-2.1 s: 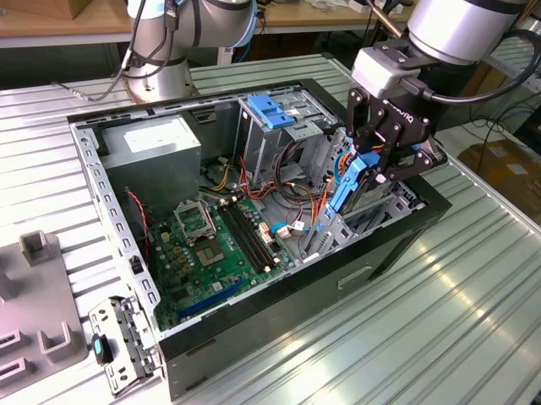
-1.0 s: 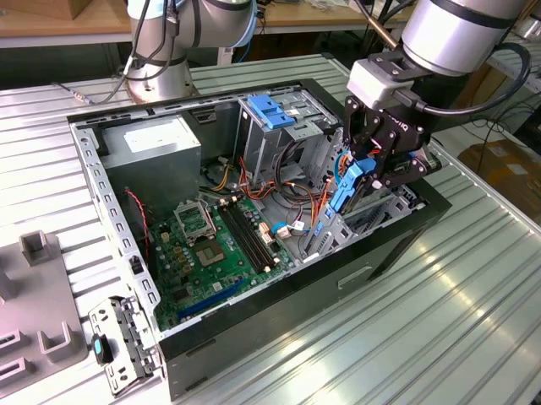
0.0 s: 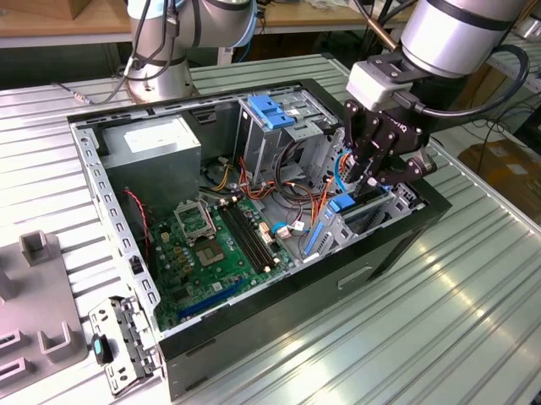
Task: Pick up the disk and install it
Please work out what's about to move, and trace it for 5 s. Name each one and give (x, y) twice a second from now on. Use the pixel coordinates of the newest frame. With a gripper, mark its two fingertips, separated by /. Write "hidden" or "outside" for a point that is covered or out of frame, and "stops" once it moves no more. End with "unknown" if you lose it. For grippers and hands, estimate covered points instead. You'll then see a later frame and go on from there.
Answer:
gripper: (354, 178)/(364, 189) (359, 184)/(359, 185) (359, 184)/(359, 185) (359, 184)/(359, 185) (359, 185)/(359, 185) (362, 183)/(362, 184) (366, 182)/(366, 182) (369, 180)/(369, 181) (371, 180)/(371, 180) (372, 179)/(372, 179) (376, 178)/(376, 178)

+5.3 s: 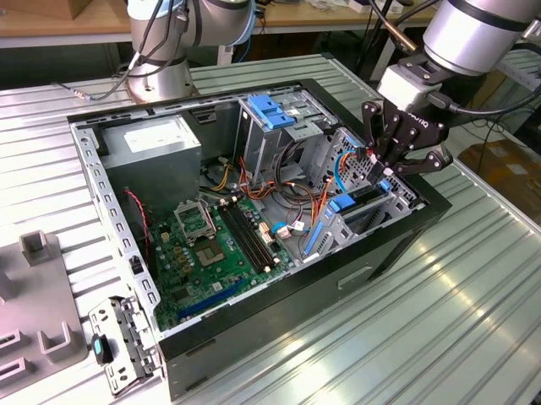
gripper: (376, 177)/(377, 177) (377, 177)/(377, 177) (377, 177)/(378, 177) (379, 176)/(380, 176) (386, 172)/(387, 173) (392, 170)/(392, 170) (397, 165)/(397, 165) (398, 161)/(398, 161) (398, 161)/(398, 161) (396, 158)/(396, 159) (392, 154)/(392, 154)

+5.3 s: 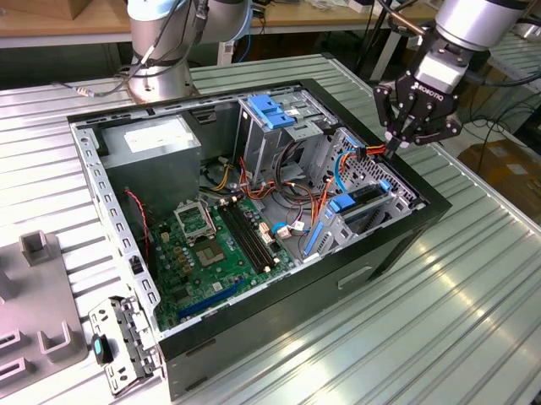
gripper: (390, 151)/(390, 152) (390, 150)/(390, 150) (390, 149)/(394, 151) (388, 148)/(396, 152) (388, 147)/(397, 151) (388, 148)/(397, 151) (388, 148)/(397, 151) (385, 147)/(398, 150) (383, 146)/(396, 149) stops

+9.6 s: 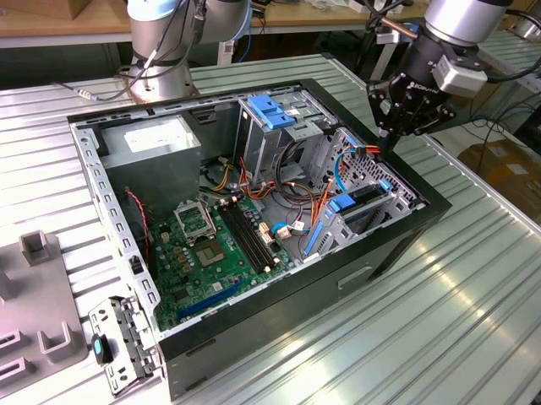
gripper: (383, 145)/(387, 146) (383, 145)/(387, 147) (383, 145)/(387, 147) (381, 146)/(385, 148) (380, 147)/(384, 149) (380, 148)/(384, 150) (375, 149)/(379, 151) stops

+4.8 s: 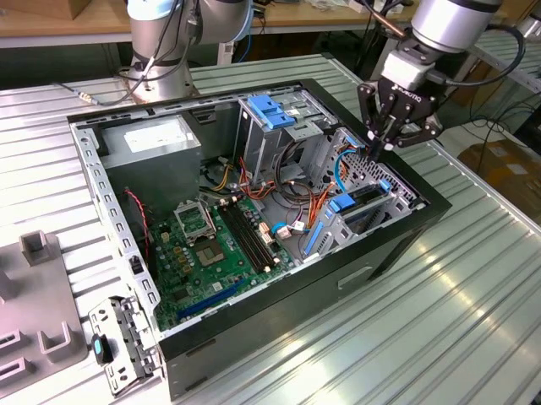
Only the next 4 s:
gripper: (374, 152)/(377, 154) (371, 153)/(375, 155) (367, 155)/(371, 157) (367, 157)/(370, 159) (365, 157)/(369, 160) (366, 157)/(369, 160) (366, 157)/(369, 160) (371, 163)/(374, 166) (372, 165)/(376, 168)

